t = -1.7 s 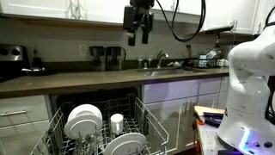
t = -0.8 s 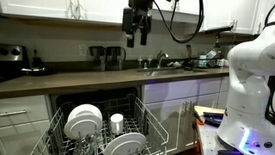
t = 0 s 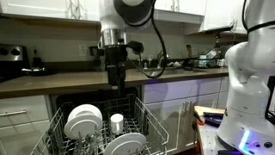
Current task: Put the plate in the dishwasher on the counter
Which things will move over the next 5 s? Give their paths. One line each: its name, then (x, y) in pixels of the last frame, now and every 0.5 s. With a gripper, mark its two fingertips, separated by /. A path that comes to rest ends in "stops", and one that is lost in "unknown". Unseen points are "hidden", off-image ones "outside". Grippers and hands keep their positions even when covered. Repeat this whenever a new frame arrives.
white plate: (125, 149) (125, 149) (125, 149) (125, 149) (125, 149) (124, 147) (124, 147) (125, 149) (126, 147) (129, 141) (130, 131)
gripper: (123, 89)/(117, 95) (121, 113)/(117, 123) (123, 126)/(118, 139) (126, 128)/(122, 141) (127, 129)/(127, 144) (120, 139)/(120, 148) (123, 132)/(122, 145) (124, 134)/(124, 144) (125, 140)/(125, 143) (129, 134)/(129, 135) (132, 123)/(132, 124)

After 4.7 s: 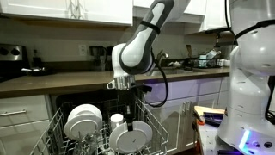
white plate: (131, 137) (129, 125) (127, 113) (126, 104) (124, 96) (123, 95) (123, 92) (121, 79) (118, 70) (119, 65) (119, 65)
gripper: (131, 130)/(131, 131) (133, 117)/(133, 117) (129, 106)/(129, 108) (125, 98)/(126, 99) (123, 92)/(124, 93) (122, 91)/(123, 92) (123, 90)/(123, 91) (120, 76)/(120, 77) (117, 69)/(118, 70) (119, 64)/(119, 65) (118, 64)/(119, 65)

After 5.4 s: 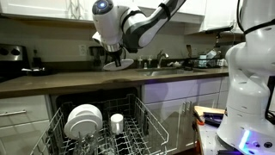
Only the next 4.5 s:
white plate: (119, 65) (118, 67) (115, 68) (114, 69) (113, 73) (113, 74) (113, 75) (112, 76) stops
gripper: (118, 64)/(118, 65) (118, 66)/(118, 67) (115, 67)/(115, 68) (114, 69)/(114, 70) (113, 72)/(113, 74) (112, 74)/(112, 75) (111, 75)/(112, 76) (111, 76)/(112, 78) (111, 76)/(111, 79) (107, 75)/(108, 80)

